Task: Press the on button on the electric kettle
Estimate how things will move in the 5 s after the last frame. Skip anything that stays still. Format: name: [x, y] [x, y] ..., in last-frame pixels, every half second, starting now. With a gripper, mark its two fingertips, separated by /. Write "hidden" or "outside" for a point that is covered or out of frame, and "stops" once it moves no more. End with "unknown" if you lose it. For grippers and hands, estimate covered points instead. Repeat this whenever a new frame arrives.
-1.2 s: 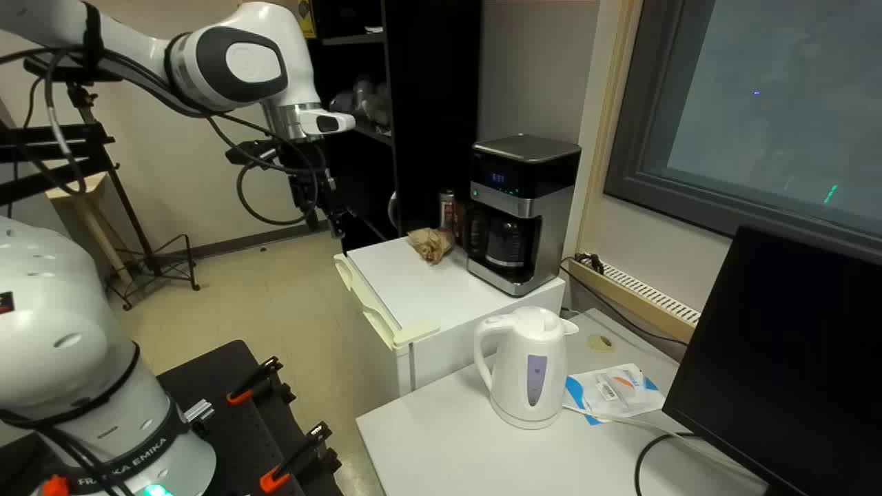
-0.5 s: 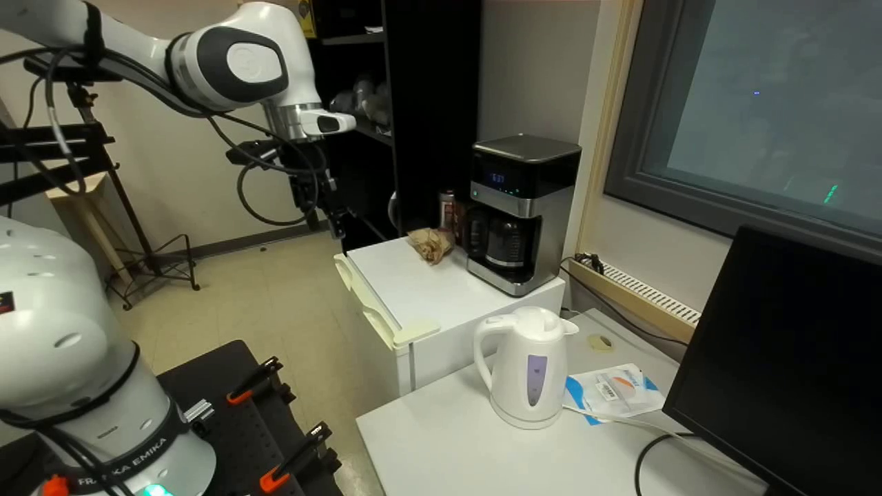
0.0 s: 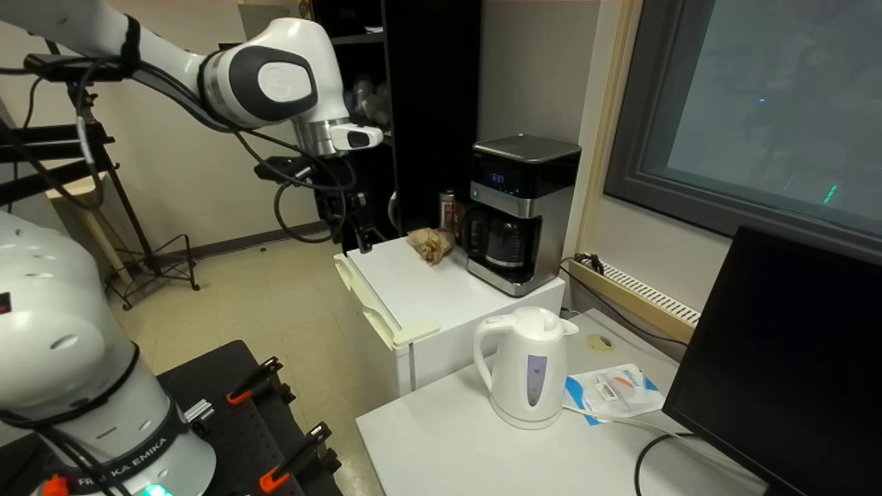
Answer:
gripper: [368, 251]/[343, 243] [409, 271]/[386, 262] [438, 284]/[432, 282] [463, 297]/[463, 297] [481, 309]/[481, 309] [492, 315]/[492, 315] [492, 316]/[492, 315] [491, 319]/[491, 318] [491, 321]/[491, 320] [491, 320]/[490, 320] [489, 313]/[488, 313]

